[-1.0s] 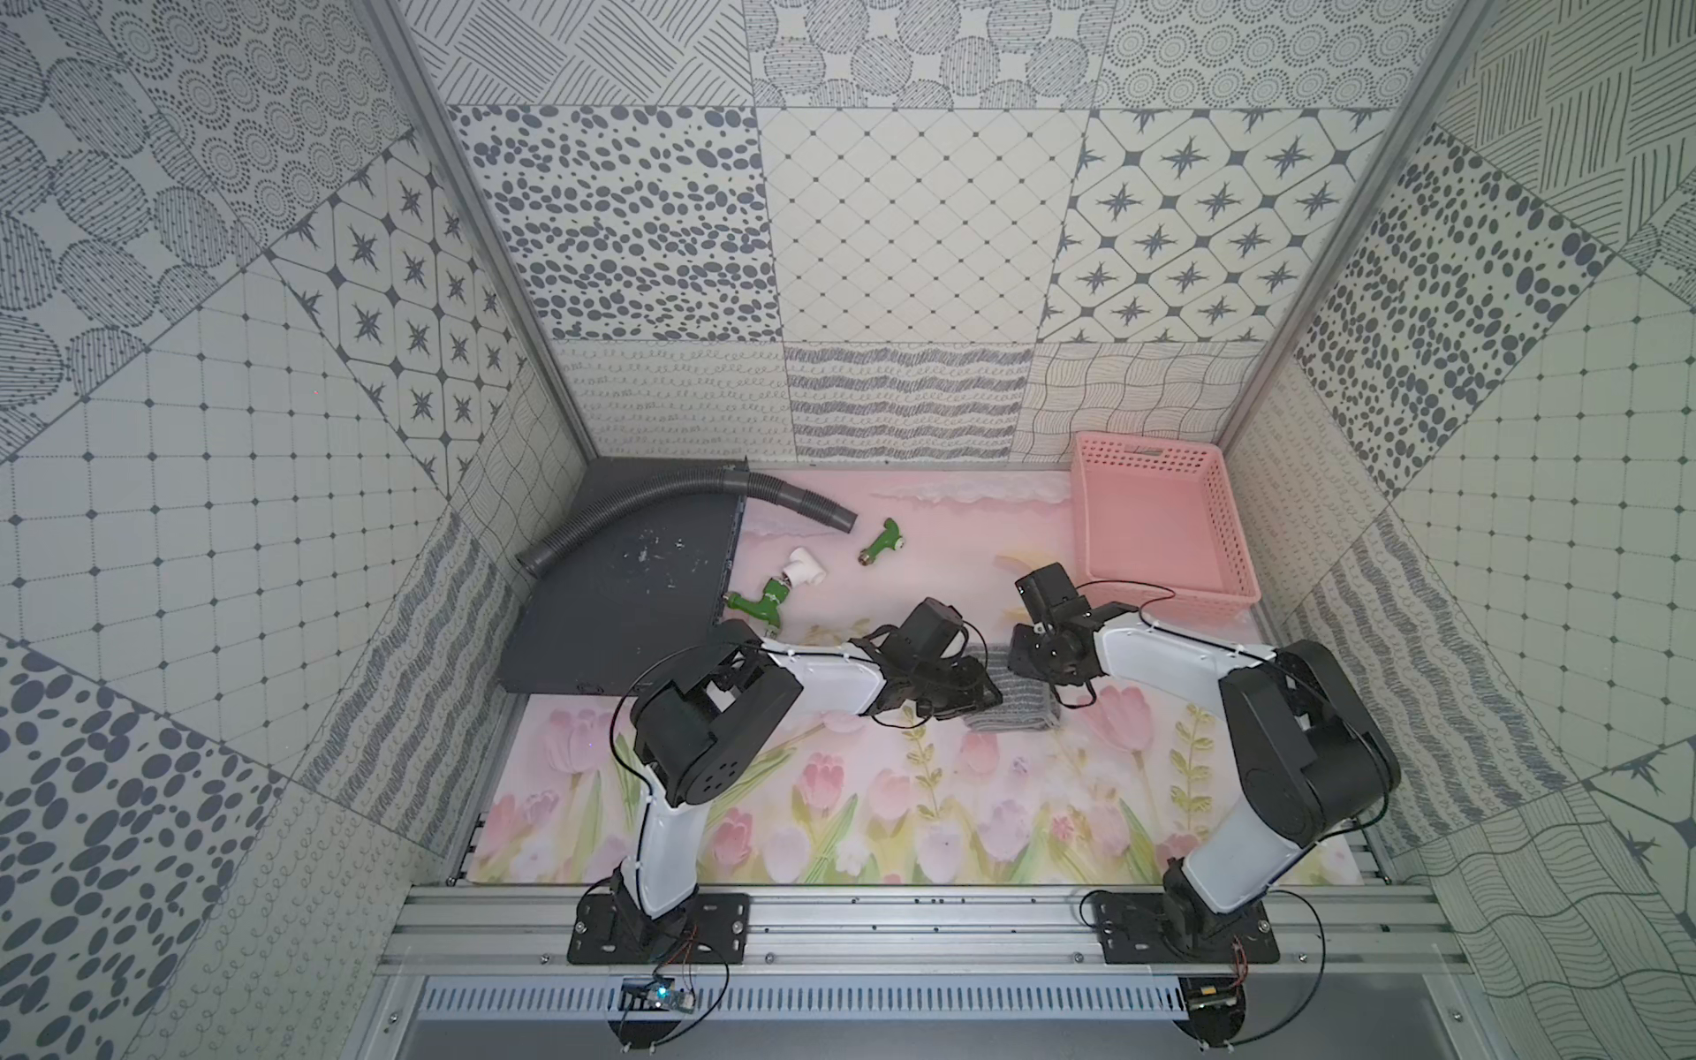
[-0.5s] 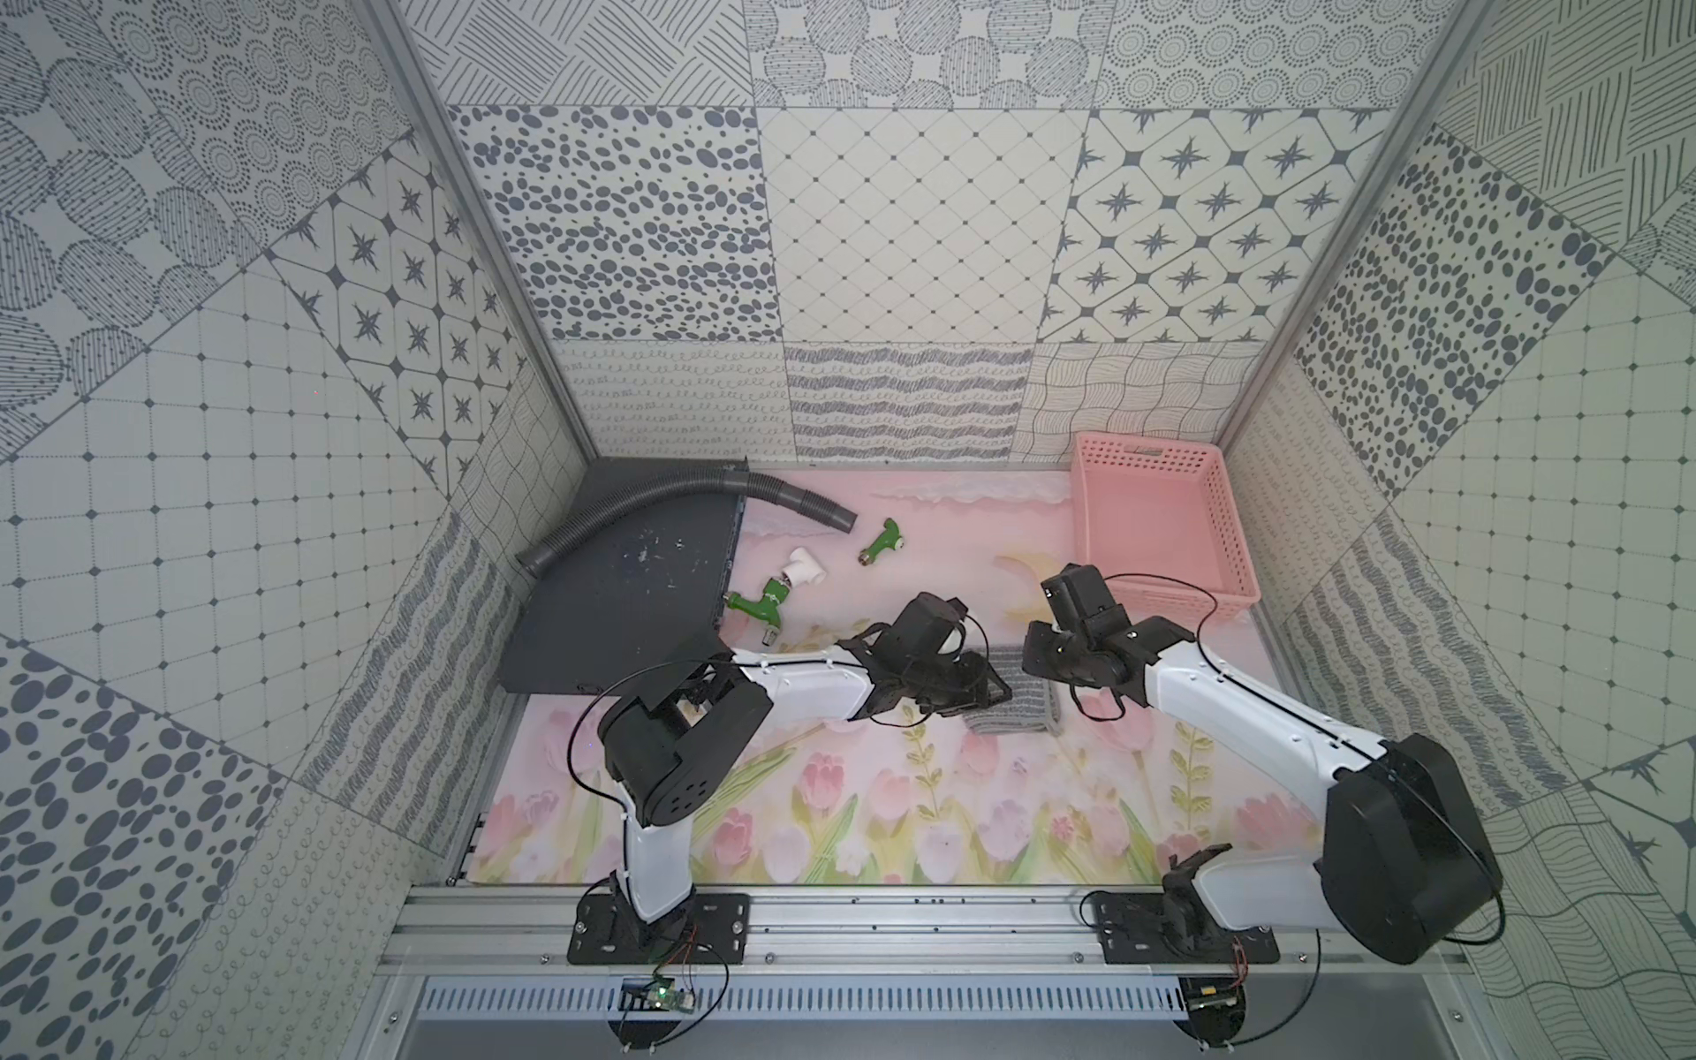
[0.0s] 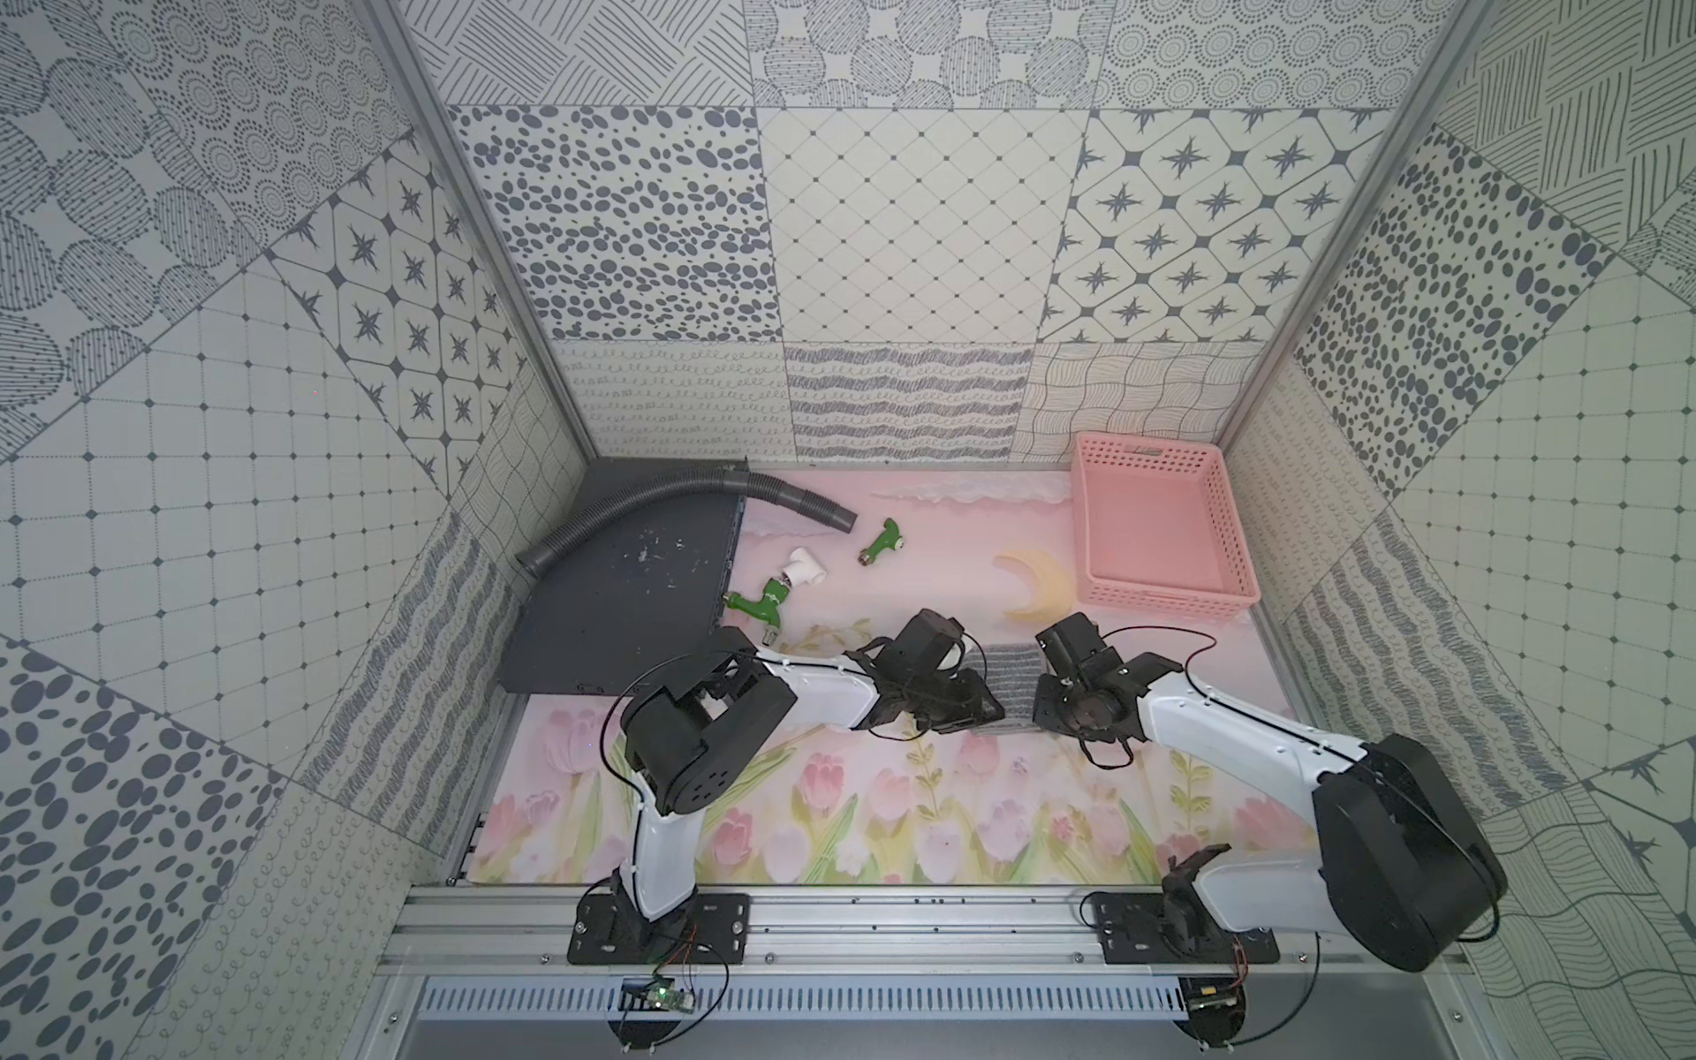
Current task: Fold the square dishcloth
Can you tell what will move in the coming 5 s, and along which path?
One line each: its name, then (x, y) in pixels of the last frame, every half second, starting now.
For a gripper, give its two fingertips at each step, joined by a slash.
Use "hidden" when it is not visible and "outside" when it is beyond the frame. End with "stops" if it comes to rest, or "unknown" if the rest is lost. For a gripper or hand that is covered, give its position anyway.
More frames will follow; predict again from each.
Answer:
grey striped dishcloth: (1007, 684) (996, 681) (941, 670) stops
robot's left gripper: (991, 716)/(1006, 713) (980, 723)/(995, 720) (914, 685)/(934, 678) (851, 661)/(893, 648) (811, 657)/(870, 645) (748, 642)/(812, 628) (709, 641)/(770, 623) (705, 631)/(764, 620) (709, 624)/(766, 619) (711, 635)/(769, 637) (721, 619)/(778, 626)
robot's right gripper: (1048, 712)/(1063, 716) (1041, 712)/(1050, 714) (977, 695)/(988, 696) (983, 667)/(1005, 671) (1032, 631)/(1096, 644) (1124, 617)/(1195, 641) (1127, 646)/(1197, 664) (1120, 627)/(1183, 643) (1103, 616)/(1162, 626) (1107, 601)/(1167, 612) (1107, 601)/(1167, 612)

